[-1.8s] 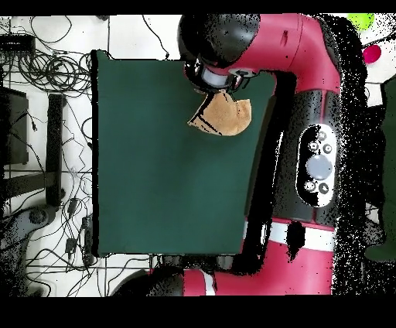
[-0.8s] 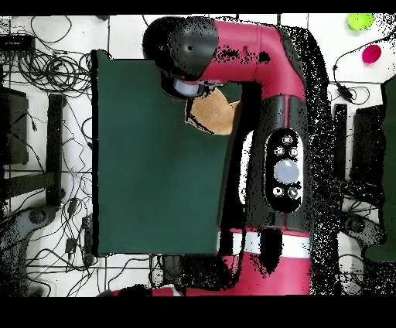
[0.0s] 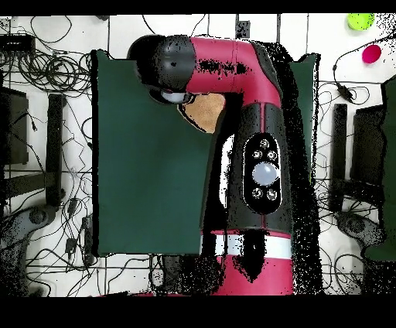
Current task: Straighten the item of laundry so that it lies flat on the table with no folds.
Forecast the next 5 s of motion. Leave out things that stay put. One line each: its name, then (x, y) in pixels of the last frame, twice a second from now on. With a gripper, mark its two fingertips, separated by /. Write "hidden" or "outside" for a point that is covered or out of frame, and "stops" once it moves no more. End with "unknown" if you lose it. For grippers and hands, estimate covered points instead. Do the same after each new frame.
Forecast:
gripper: (184, 81)/(184, 81) (184, 81)/(184, 81) (184, 80)/(184, 80) (167, 69)/(181, 73) (169, 71)/(184, 75) (181, 72)/(196, 77) (204, 70)/(219, 76) (247, 76)/(260, 83) (254, 90)/(268, 97) (245, 97)/(258, 104) (240, 107)/(252, 113)

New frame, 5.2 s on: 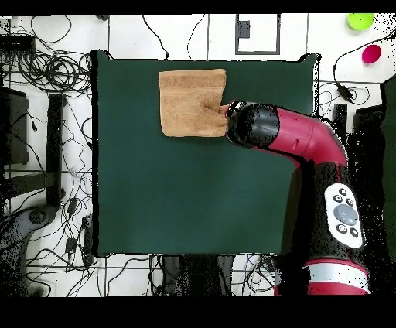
gripper: (240, 110)/(252, 116) (236, 115)/(247, 121) (221, 136)/(233, 142) (233, 150)/(247, 156) (253, 137)/(267, 144) (262, 128)/(275, 135) (259, 131)/(272, 138) (259, 128)/(272, 135) (253, 132)/(266, 138) (244, 149)/(257, 156) (244, 155)/(257, 162)

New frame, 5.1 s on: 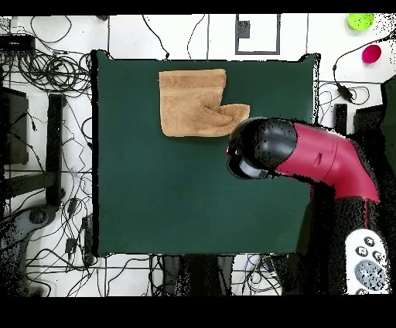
gripper: (244, 154)/(257, 161) (242, 141)/(255, 148) (233, 122)/(245, 127) (229, 108)/(240, 113) (225, 97)/(235, 103) (219, 103)/(230, 108) (219, 109)/(230, 114) (223, 108)/(234, 113) (235, 111)/(246, 117) (249, 114)/(260, 120) (245, 117)/(256, 123)

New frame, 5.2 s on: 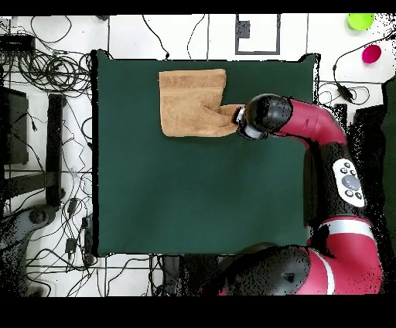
gripper: (238, 121)/(248, 126) (230, 126)/(240, 131) (229, 126)/(239, 132) (228, 121)/(238, 126) (228, 115)/(239, 119) (233, 116)/(233, 116) (232, 116)/(233, 116) (233, 117)/(233, 117) (236, 121)/(236, 121) (236, 123)/(236, 123) (239, 127)/(239, 127)

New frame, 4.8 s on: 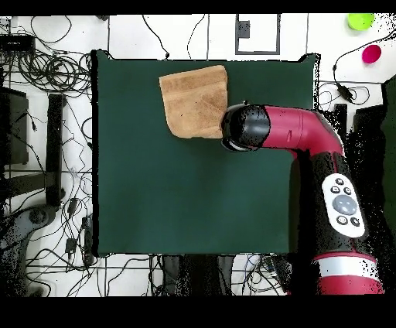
tan towel: (200, 105) (205, 111) (207, 116) (209, 121) (213, 127) (219, 131) (223, 134) (225, 136) (224, 135) (223, 135) (222, 139)
gripper: (238, 125)/(238, 125) (241, 133)/(241, 133) (238, 137)/(238, 137) (237, 143)/(237, 143) (242, 145)/(242, 145) (249, 140)/(249, 140) (253, 137)/(253, 137) (253, 134)/(253, 134) (251, 133)/(251, 133) (249, 133)/(249, 133) (243, 139)/(243, 139)

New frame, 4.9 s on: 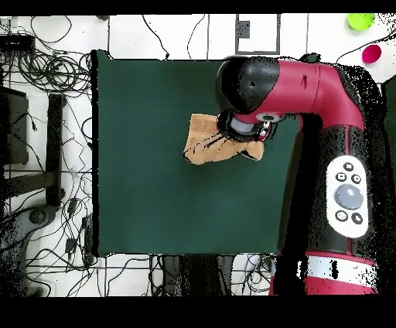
tan towel: (222, 138) (222, 140) (222, 141) (223, 142) (223, 142) (225, 143) (230, 147) (233, 147) (228, 145) (223, 146) (218, 146)
gripper: (244, 138)/(244, 138) (240, 143)/(240, 143) (243, 148)/(243, 148) (248, 149)/(248, 149) (249, 149)/(249, 149) (250, 154)/(250, 154) (258, 151)/(259, 151) (259, 147)/(259, 147) (250, 145)/(250, 145) (244, 146)/(244, 146) (237, 141)/(237, 141)

